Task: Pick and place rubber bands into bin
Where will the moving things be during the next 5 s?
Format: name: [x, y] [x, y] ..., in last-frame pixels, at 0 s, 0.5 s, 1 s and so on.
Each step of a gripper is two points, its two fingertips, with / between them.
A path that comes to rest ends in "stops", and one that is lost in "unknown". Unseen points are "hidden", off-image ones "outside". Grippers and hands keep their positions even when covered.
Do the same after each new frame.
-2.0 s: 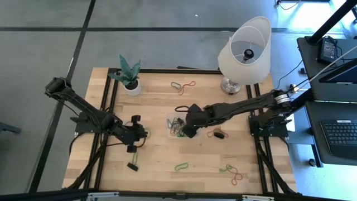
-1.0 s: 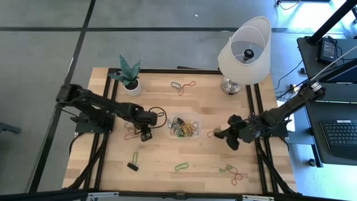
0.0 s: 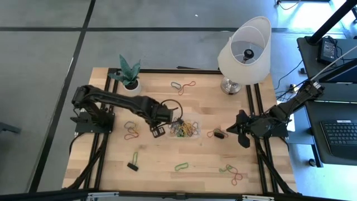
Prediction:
red rubber band: [218, 133] [218, 133] [218, 133] [218, 133] [218, 133] [218, 133] [218, 133] [217, 133] [217, 133] [214, 132] [205, 125]
robot's left gripper: [156, 122]/[156, 122] [176, 114]/[176, 114] [181, 125]/[181, 125] [182, 123]/[183, 128] [182, 119]/[183, 124] [175, 121]/[175, 121] [154, 118]/[154, 118] stops
robot's right gripper: [227, 132]/[227, 131] [227, 131]/[227, 131] [227, 131]/[227, 131] [227, 131]/[227, 131] [226, 132]/[227, 131] [224, 131]/[224, 131] [232, 133]/[233, 132] [228, 139]/[230, 134] [227, 138]/[228, 134] [233, 132]/[234, 132] [228, 119]/[228, 118]

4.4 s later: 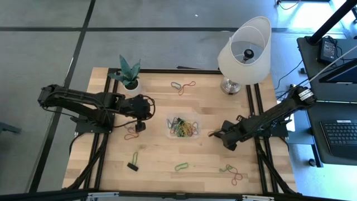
red rubber band: [216, 133] [207, 126] [197, 119] [183, 123] [180, 128] [183, 127] stops
robot's left gripper: [153, 116]/[153, 116] [153, 116]/[153, 116] [153, 116]/[153, 116] [150, 116]/[150, 116] [145, 118]/[145, 118] [144, 120]/[144, 120] [144, 120]/[144, 120] [144, 121]/[144, 121] [151, 130]/[151, 130] [175, 151]/[174, 152] [181, 163]/[180, 167]
robot's right gripper: [231, 133]/[231, 133] [231, 122]/[231, 122] [207, 110]/[207, 110] [188, 120]/[188, 120] [180, 128]/[180, 128] [180, 129]/[181, 127] [190, 126]/[193, 122] [200, 140]/[200, 140] [219, 150]/[219, 150] [219, 154]/[219, 154] [217, 156]/[217, 156]

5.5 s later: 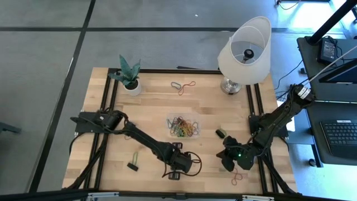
robot's left gripper: [180, 164]/[179, 166] [181, 154]/[181, 154] [183, 126]/[183, 126] [184, 128]/[184, 128] [185, 122]/[185, 127] [184, 123]/[184, 125] [174, 145]/[174, 145] [157, 145]/[157, 145] [146, 141]/[146, 141] [146, 140]/[146, 140] [146, 138]/[146, 138]
robot's right gripper: [217, 156]/[217, 156] [217, 157]/[217, 157] [215, 154]/[215, 154] [213, 150]/[213, 150] [213, 148]/[213, 148] [214, 146]/[214, 146] [211, 146]/[211, 146] [208, 140]/[208, 140] [207, 138]/[207, 138] [209, 139]/[209, 139] [235, 162]/[235, 162]

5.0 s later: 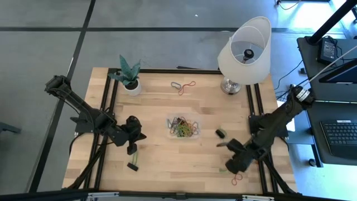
red rubber band: [235, 176] hidden hidden hidden hidden hidden hidden hidden hidden [184, 131] [184, 131]
robot's left gripper: [146, 138]/[146, 138] [147, 136]/[147, 136] [147, 136]/[147, 136] [147, 136]/[147, 136] [148, 134]/[148, 134] [148, 134]/[148, 134] [148, 134]/[148, 134] [147, 134]/[147, 134] [148, 132]/[148, 132] [149, 128]/[149, 128] [150, 127]/[150, 127]
robot's right gripper: [235, 162]/[235, 162] [242, 171]/[243, 170] [236, 174]/[240, 171] [237, 174]/[237, 173] [246, 167]/[246, 167] [217, 142]/[217, 142] [182, 119]/[182, 119] [182, 127]/[182, 127] [184, 127]/[185, 124] [187, 124]/[188, 118] [196, 127]/[198, 122]

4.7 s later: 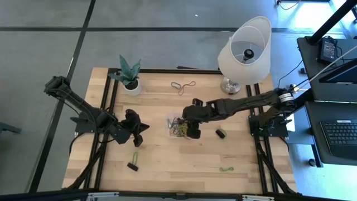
robot's left gripper: [149, 127]/[150, 127] [150, 125]/[151, 125] [159, 111]/[159, 111] [171, 85]/[172, 87] [174, 79]/[176, 84] [171, 83]/[173, 86] [172, 82]/[172, 82] [182, 93]/[182, 94] [183, 118]/[183, 118] [181, 129]/[181, 131] [179, 118]/[180, 121]
robot's right gripper: [185, 123]/[186, 118] [205, 125]/[206, 122] [221, 124]/[221, 124] [220, 122]/[220, 122] [220, 117]/[220, 116] [220, 115]/[220, 115] [220, 115]/[220, 114] [220, 115]/[220, 115] [221, 117]/[221, 116] stops

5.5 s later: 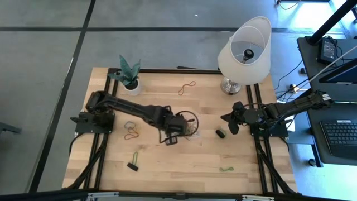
green rubber band: [226, 169] hidden hidden hidden hidden hidden hidden hidden hidden [184, 127] [184, 127]
robot's left gripper: [173, 127]/[173, 127] [156, 129]/[156, 129] [144, 133]/[144, 133] [143, 136]/[143, 136] [143, 136]/[143, 136] [145, 137]/[145, 137] [147, 137]/[147, 138] [148, 137]/[148, 137] [148, 137]/[148, 137] [146, 137]/[146, 137] [135, 128]/[136, 130]
robot's right gripper: [221, 118]/[221, 118] [211, 122]/[211, 122] [215, 145]/[215, 145] [227, 169]/[228, 168] [223, 170]/[224, 165] [221, 170]/[221, 170] [204, 143]/[205, 143] [192, 118]/[192, 118] [192, 123]/[193, 122] [197, 122]/[199, 118] [211, 122]/[212, 120]

